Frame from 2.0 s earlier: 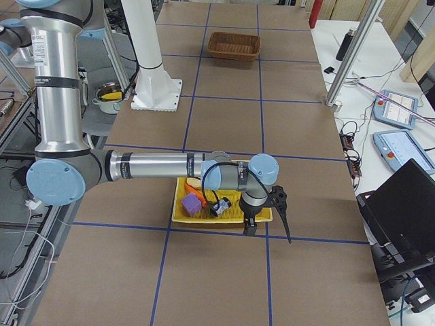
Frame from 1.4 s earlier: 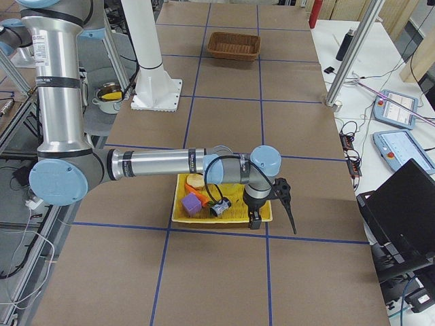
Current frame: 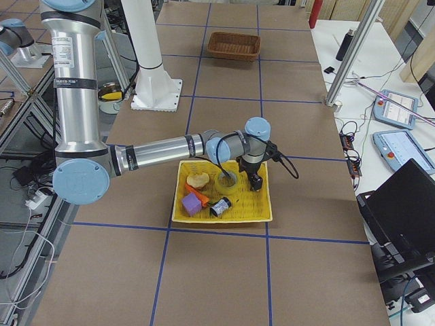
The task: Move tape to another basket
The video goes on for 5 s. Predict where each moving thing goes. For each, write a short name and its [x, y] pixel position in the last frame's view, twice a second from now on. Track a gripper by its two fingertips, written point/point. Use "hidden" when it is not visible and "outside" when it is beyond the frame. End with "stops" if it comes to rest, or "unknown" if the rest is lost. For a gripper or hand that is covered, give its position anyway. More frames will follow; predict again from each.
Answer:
yellow tape roll: [226, 182] [226, 182] [227, 180] [229, 176] [236, 166] [253, 140] [270, 114] [275, 95] [275, 78] [275, 63] [274, 60]
robot's left gripper: outside outside outside outside outside outside outside outside outside/[264, 1] [274, 14]/[268, 14] [275, 22]/[269, 22]
robot's right gripper: [240, 173]/[250, 189] [231, 175]/[242, 191] [229, 183]/[239, 197] [235, 185]/[239, 190] [242, 174]/[245, 178] [260, 154]/[263, 158] [275, 122]/[277, 126] [277, 95]/[278, 99] [275, 80]/[276, 84] [273, 67]/[274, 70] [272, 62]/[273, 65]

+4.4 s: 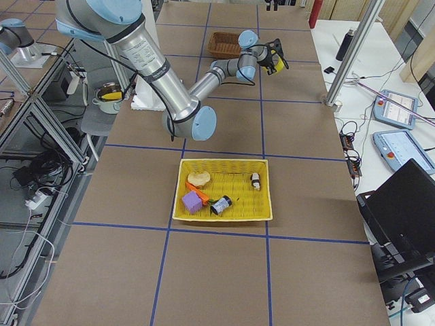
yellow tape roll: [275, 64] [274, 61] [273, 57] [271, 54] [267, 50] [266, 48] [265, 47] [265, 44] [264, 42] [261, 39] [256, 35]
robot's left gripper: [274, 11]/[267, 11] [275, 21]/[269, 21] [275, 28]/[270, 27] [273, 33]/[267, 31] [271, 37]/[265, 34] [269, 39]/[263, 37] [266, 43]/[262, 41] [266, 43]/[263, 42] [266, 43]/[263, 42] [265, 42]/[262, 41] [262, 38]/[260, 37]
robot's right gripper: [274, 69]/[275, 72] [272, 62]/[273, 66] [272, 61]/[273, 64] [270, 59]/[271, 62] [265, 52]/[266, 55] [263, 50]/[264, 53] [263, 49]/[265, 55] [254, 45]/[258, 60] [262, 54]/[267, 69] [288, 77]/[293, 92] [298, 118]/[306, 135]

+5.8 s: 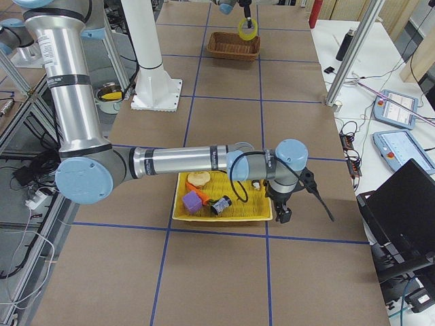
yellow tape roll: [247, 29] [247, 30] [246, 32] [246, 38] stops
robot's left gripper: [249, 29]/[249, 27] [244, 31]/[244, 29] [246, 32]/[246, 30] [247, 32]/[247, 29] [248, 31]/[247, 28] [253, 27]/[251, 24] [265, 11]/[261, 12] outside outside outside outside
robot's right gripper: [267, 199]/[277, 221] [255, 216]/[265, 240] [254, 212]/[264, 236] [254, 212]/[264, 235] [254, 212]/[264, 236] [254, 212]/[264, 236] [254, 212]/[264, 236] [253, 213]/[263, 237] [252, 215]/[261, 239] [250, 217]/[260, 241] [248, 221]/[257, 246]

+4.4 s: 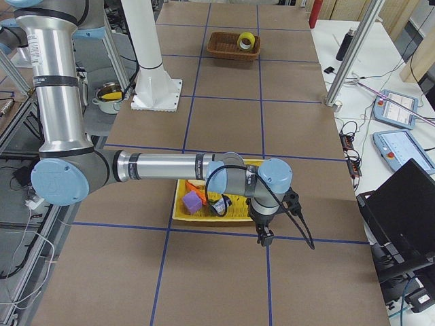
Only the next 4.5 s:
robot's right gripper: [251, 216]/[260, 241] [248, 221]/[257, 245] [244, 224]/[252, 249] stops

